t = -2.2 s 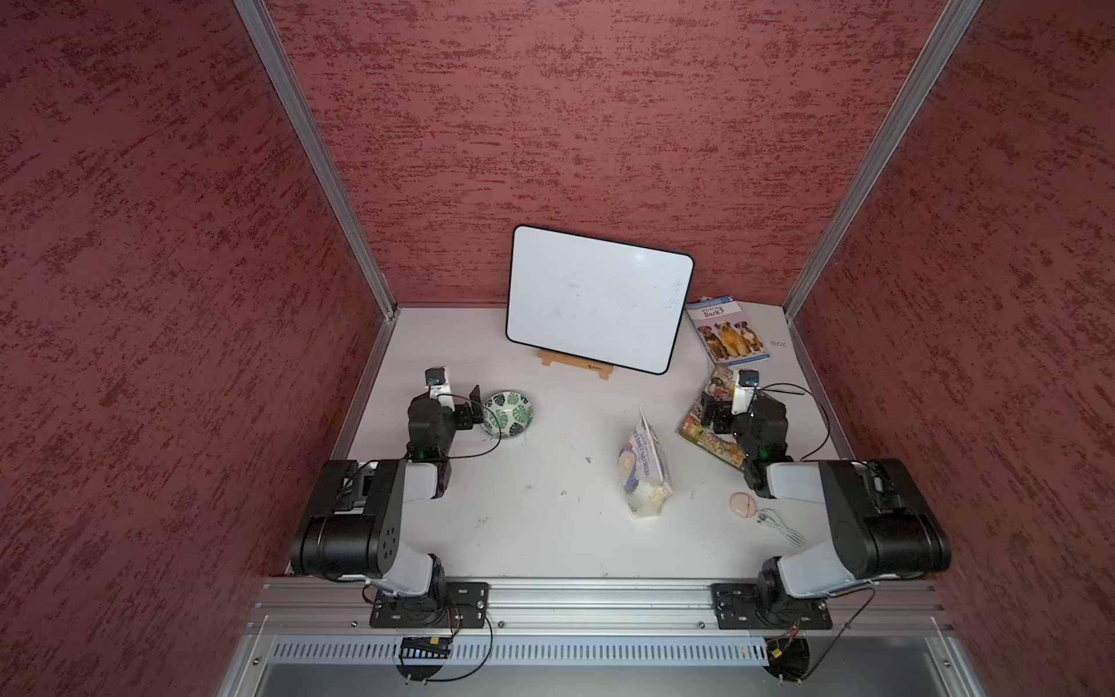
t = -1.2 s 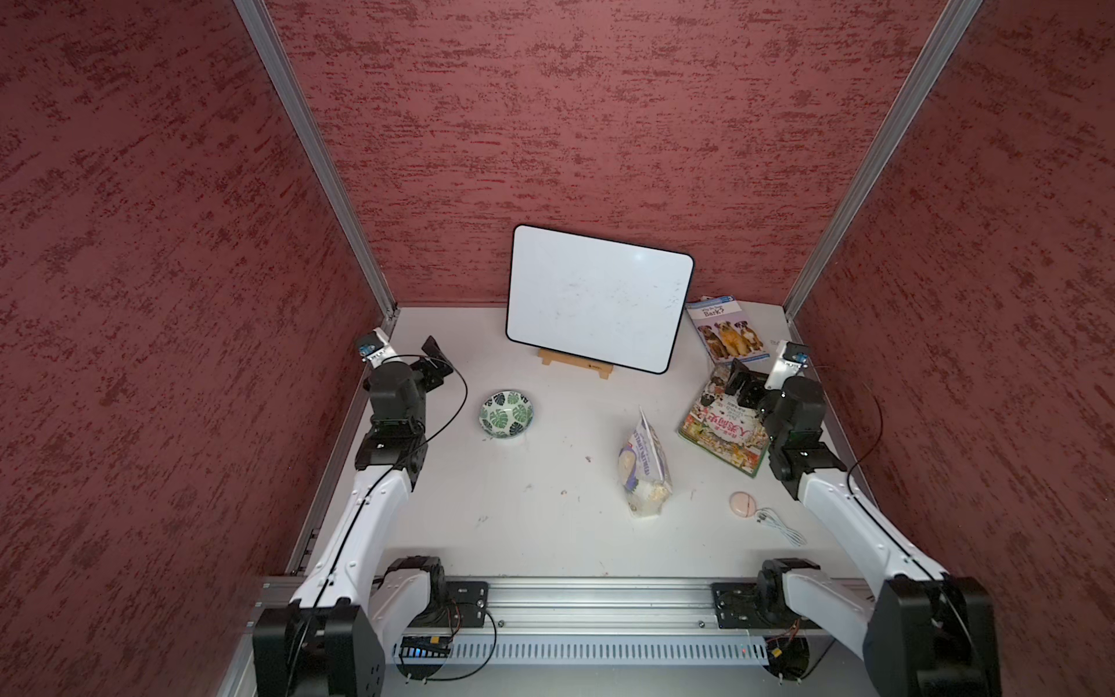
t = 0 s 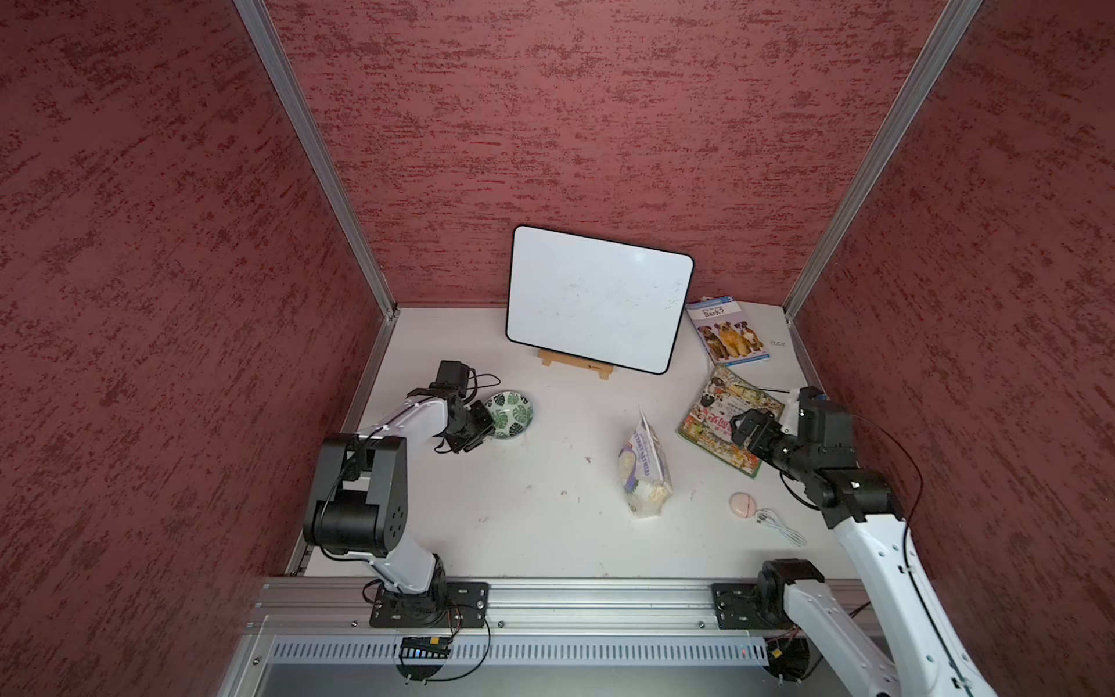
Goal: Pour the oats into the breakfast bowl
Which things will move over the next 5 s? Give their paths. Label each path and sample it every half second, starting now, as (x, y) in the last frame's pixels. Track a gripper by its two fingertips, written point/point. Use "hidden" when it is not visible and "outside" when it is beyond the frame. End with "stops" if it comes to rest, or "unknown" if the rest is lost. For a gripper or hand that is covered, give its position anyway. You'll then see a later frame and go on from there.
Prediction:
green leaf-patterned bowl: (507, 413) (510, 413) (534, 457) (548, 477) stops
robot's left gripper: (482, 440)/(494, 431) (493, 430)/(495, 428) (517, 476)/(519, 475) (526, 492)/(528, 491) (512, 492)/(542, 477) (507, 481)/(541, 462) (514, 480)/(549, 461) (520, 483)/(556, 464) (524, 482)/(560, 463) (529, 480)/(565, 461) (548, 469)/(583, 449)
robot's right gripper: (732, 420)/(771, 443) (722, 425)/(760, 446) (713, 431)/(750, 447) (701, 437)/(732, 450) (677, 436)/(690, 438) (650, 445)/(656, 445) stops

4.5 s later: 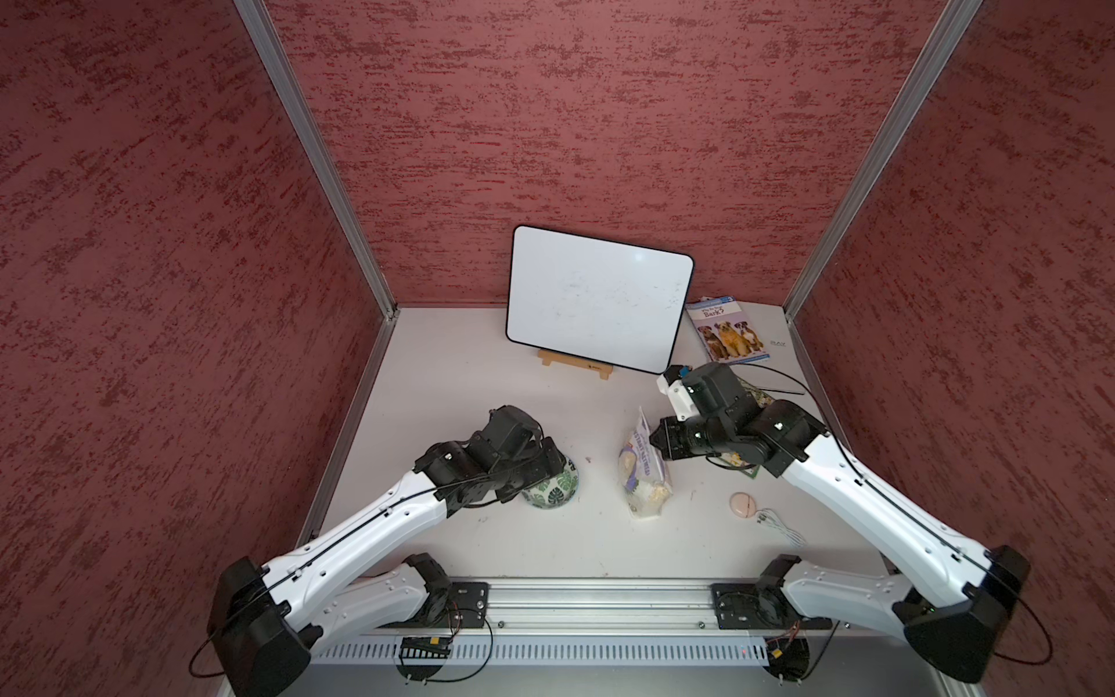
robot's left gripper: (529, 480)/(565, 461) (548, 469)/(583, 449) (618, 435)/(641, 421) (644, 438)/(656, 431) (653, 435)/(661, 430) (656, 433)/(664, 427) (662, 429)/(662, 428) stops
robot's right gripper: (650, 441)/(652, 440) (653, 440)/(654, 440) (658, 440)/(659, 440) (665, 440)/(666, 440) (666, 440)/(666, 440) (666, 441)/(666, 440) (665, 441)/(666, 441) (663, 443)/(664, 443) (668, 445)/(669, 445) (673, 449)/(674, 449) (680, 462)/(684, 461)

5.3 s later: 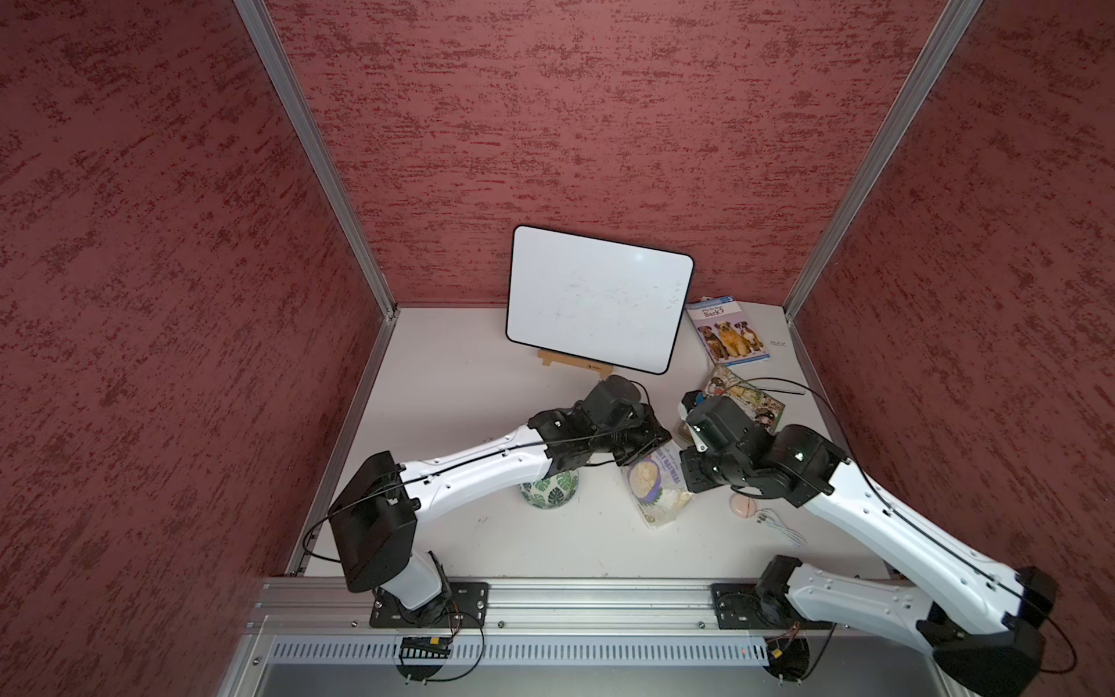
robot's left gripper: (669, 435)/(670, 435) (645, 430)/(664, 416) (641, 447)/(659, 435) (647, 448)/(664, 436) (654, 464)/(666, 457) (655, 460)/(666, 452) (657, 459)/(669, 450) (663, 455)/(673, 447) (661, 453)/(671, 446) (672, 450)/(673, 449) (664, 454)/(665, 454)

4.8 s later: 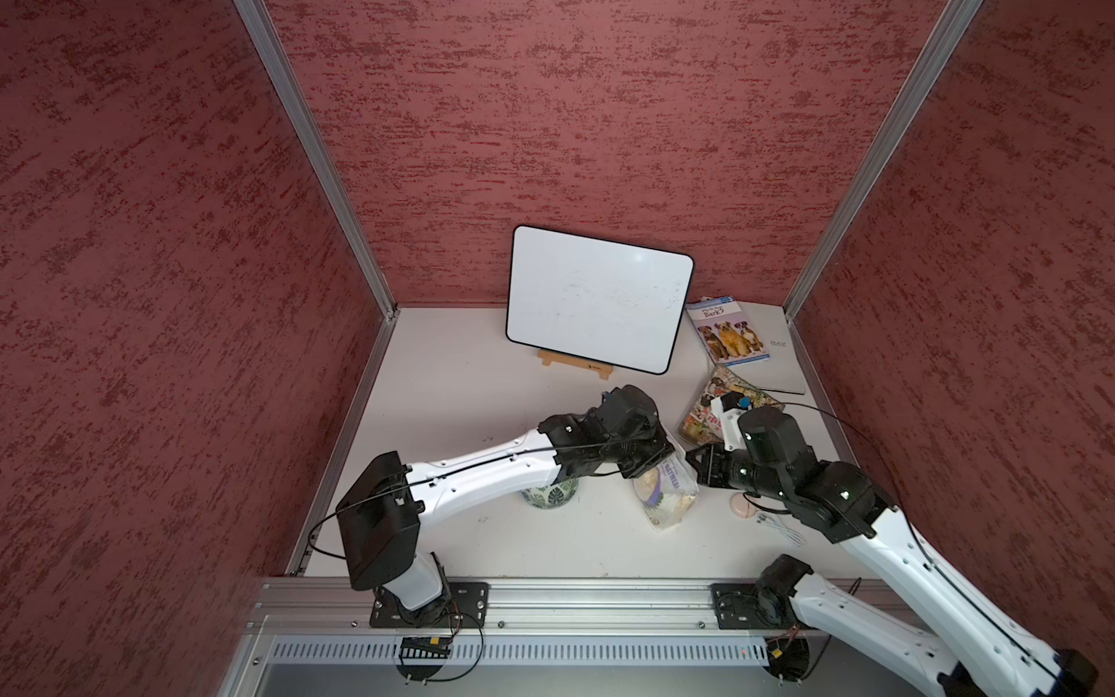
purple and cream oat bag: (664, 483) (661, 481) (661, 481) (655, 461) (636, 428) (625, 415) stops
robot's left gripper: (672, 449)/(673, 449) (658, 457)/(658, 457) (659, 458)/(660, 457) (650, 442)/(650, 442) (623, 407)/(623, 407) (612, 398)/(613, 397) stops
robot's right gripper: (687, 456)/(688, 456) (684, 452)/(685, 452) (669, 462)/(677, 462) (685, 426)/(686, 426) (651, 394)/(652, 394) (628, 375)/(648, 373) (638, 428)/(675, 418) (623, 470)/(659, 452) (606, 461)/(640, 440) (603, 438)/(628, 425) (623, 441)/(635, 434)

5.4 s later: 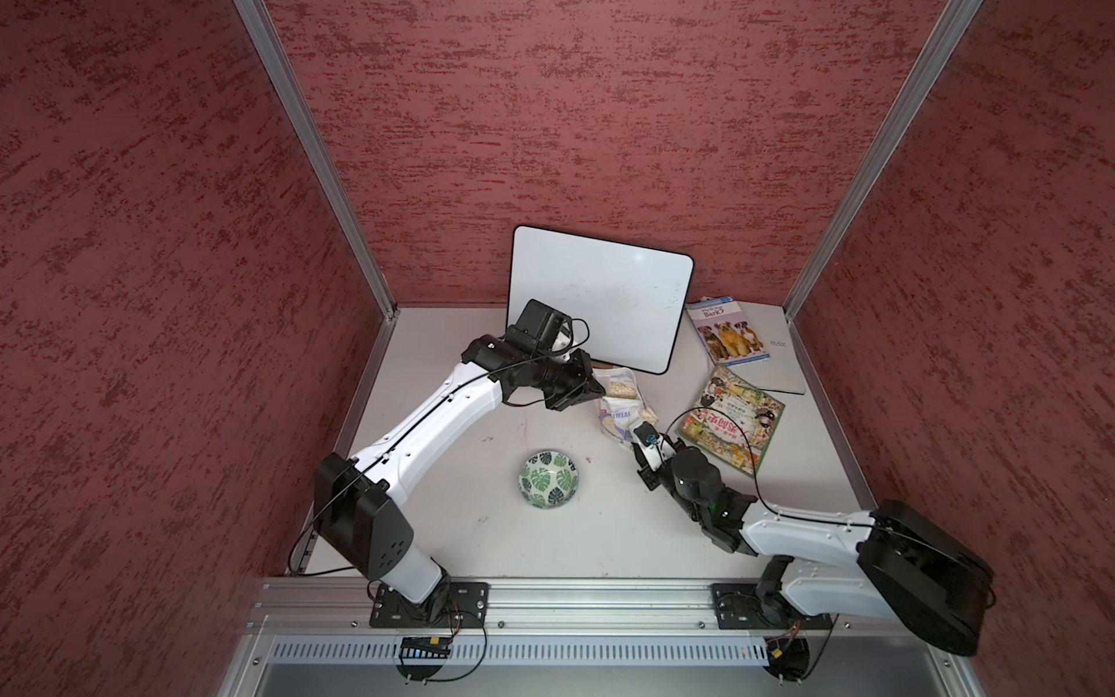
purple and cream oat bag: (625, 408) (627, 420) (620, 444) (614, 468) (609, 466) (606, 462) (602, 457) (597, 450) (595, 447) stops
robot's left gripper: (602, 391)/(603, 390) (569, 372)/(591, 355) (498, 437)/(529, 413) (484, 490)/(514, 460) (494, 504)/(520, 472) (500, 498)/(522, 467) (503, 496)/(523, 466) (509, 497)/(529, 468) stops
robot's right gripper: (632, 438)/(644, 430) (647, 453)/(657, 442) (661, 460)/(669, 446) (659, 490)/(661, 473) (648, 479)/(647, 462) (646, 464)/(640, 449) (639, 452)/(632, 438) (631, 442)/(623, 429) (629, 437)/(619, 425) stops

